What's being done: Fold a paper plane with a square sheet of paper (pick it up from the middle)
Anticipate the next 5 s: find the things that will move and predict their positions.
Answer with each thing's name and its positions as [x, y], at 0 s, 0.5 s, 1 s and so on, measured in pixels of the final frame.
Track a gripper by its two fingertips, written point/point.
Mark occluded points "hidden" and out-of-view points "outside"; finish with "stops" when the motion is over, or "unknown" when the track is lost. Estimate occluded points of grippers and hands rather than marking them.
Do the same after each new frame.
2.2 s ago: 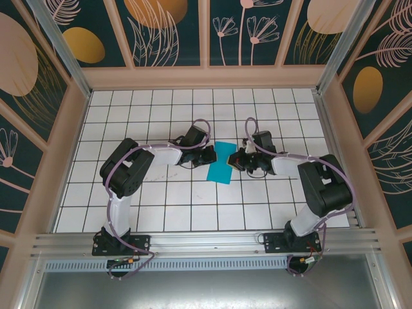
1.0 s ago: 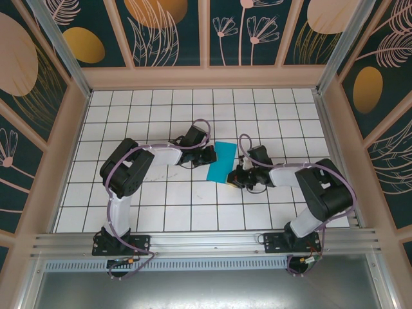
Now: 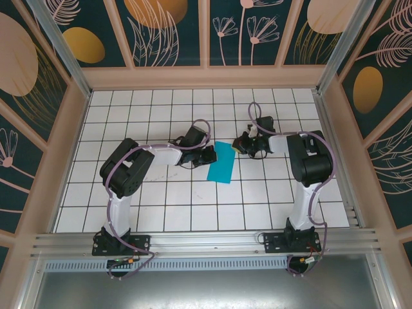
robot's left gripper: [215, 159]/[215, 159] [215, 159]/[215, 159] [214, 160]/[214, 160] [207, 155]/[208, 155] [201, 156]/[202, 155] [200, 158]/[204, 157] [203, 157]/[209, 155] [203, 161]/[209, 158] stops
robot's right gripper: [232, 146]/[232, 147] [233, 144]/[233, 145] [237, 136]/[241, 139] [230, 155]/[235, 157] [227, 156]/[231, 158] [228, 151]/[233, 154] [225, 162]/[229, 165] [225, 166]/[229, 169] [227, 167]/[230, 169] [226, 161]/[229, 163] [226, 167]/[229, 169]

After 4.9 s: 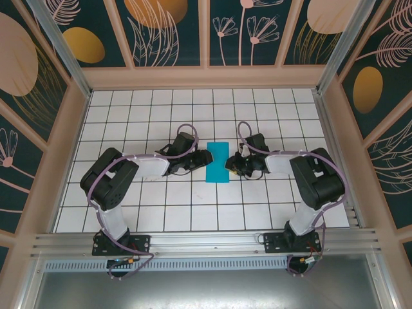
robot's left gripper: [204, 162]/[211, 159] [203, 163]/[211, 160] [205, 163]/[212, 160] [206, 164]/[213, 161] [208, 163]/[214, 160] [202, 166]/[210, 162] [205, 174]/[212, 170] [207, 177]/[214, 173] [208, 174]/[216, 170] [210, 168]/[217, 164] [209, 161]/[213, 158]

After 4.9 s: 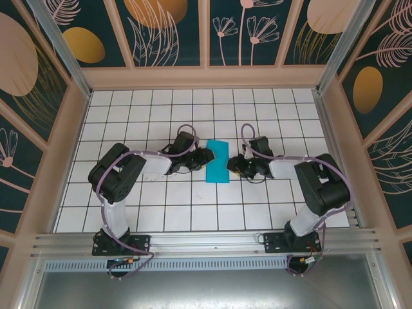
robot's left gripper: [209, 162]/[214, 158] [213, 156]/[214, 155] [210, 158]/[211, 158] [210, 159]/[211, 158] [210, 159]/[211, 158] [207, 159]/[212, 157] [193, 160]/[198, 158] [208, 171]/[210, 170] [208, 174]/[208, 174] stops
robot's right gripper: [227, 167]/[231, 170] [227, 162]/[233, 164] [210, 174]/[221, 171] [199, 180]/[211, 172] [205, 178]/[212, 174] [210, 174]/[210, 174] [218, 169]/[218, 169] [219, 169]/[220, 169] [221, 169]/[222, 169] [224, 166]/[224, 166] [223, 166]/[223, 166]

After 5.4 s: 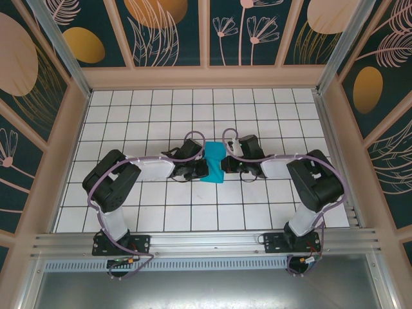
robot's left gripper: [205, 173]/[206, 173] [205, 173]/[206, 173] [205, 173]/[205, 173] [205, 173]/[205, 173] [204, 173]/[205, 172] [204, 173]/[205, 172] [202, 172]/[203, 172] [202, 172]/[203, 172] [193, 164]/[205, 161] [197, 162]/[208, 150] [204, 159]/[208, 153]
robot's right gripper: [221, 165]/[221, 165] [221, 165]/[221, 165] [221, 165]/[221, 165] [221, 165]/[221, 165] [221, 164]/[221, 164] [220, 164]/[221, 164] [220, 163]/[220, 163] [218, 162]/[218, 162] [218, 165]/[218, 165] [213, 165]/[213, 165] [211, 169]/[211, 168]

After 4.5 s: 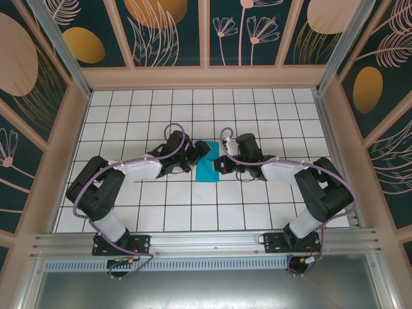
turquoise folded paper: [207, 162] [209, 161] [210, 161] [211, 161] [211, 161] [212, 161] [212, 160] [212, 160] [211, 161] [211, 161] [208, 147]
robot's left gripper: [197, 162]/[208, 151] [204, 160]/[208, 153] [206, 159]/[207, 157] [208, 157]/[208, 157] [208, 157]/[208, 157] [208, 157]/[208, 157] [208, 157]/[208, 157] [209, 156]/[209, 156] [205, 159]/[208, 155] [181, 155]/[186, 151] [177, 160]/[181, 156]
robot's right gripper: [213, 165]/[213, 165] [211, 169]/[211, 168] [210, 174]/[216, 170] [207, 177]/[214, 169] [210, 173]/[215, 167] [210, 172]/[215, 166] [210, 174]/[217, 166] [213, 171]/[216, 167] [215, 169]/[215, 169] [204, 170]/[204, 169] [212, 146]/[213, 146]

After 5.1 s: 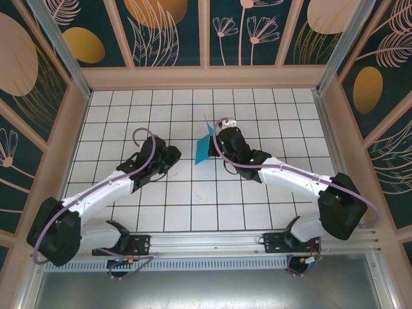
turquoise folded paper: [207, 142] [207, 157] [206, 164] [206, 167] [206, 168] [207, 168] [207, 169] [207, 169] [204, 167] stops
robot's left gripper: [174, 157]/[178, 153] [169, 154]/[173, 150] [181, 170]/[181, 169] [188, 173]/[188, 173] [188, 174]/[188, 174] [188, 173]/[189, 173] [188, 174]/[189, 173] [189, 174]/[189, 174] [188, 168]/[190, 166] [195, 160]/[195, 159] [198, 162]/[198, 162]
robot's right gripper: [213, 138]/[213, 138] [204, 160]/[205, 160] [197, 167]/[197, 167] [195, 169]/[196, 169] [203, 176]/[203, 176] stops

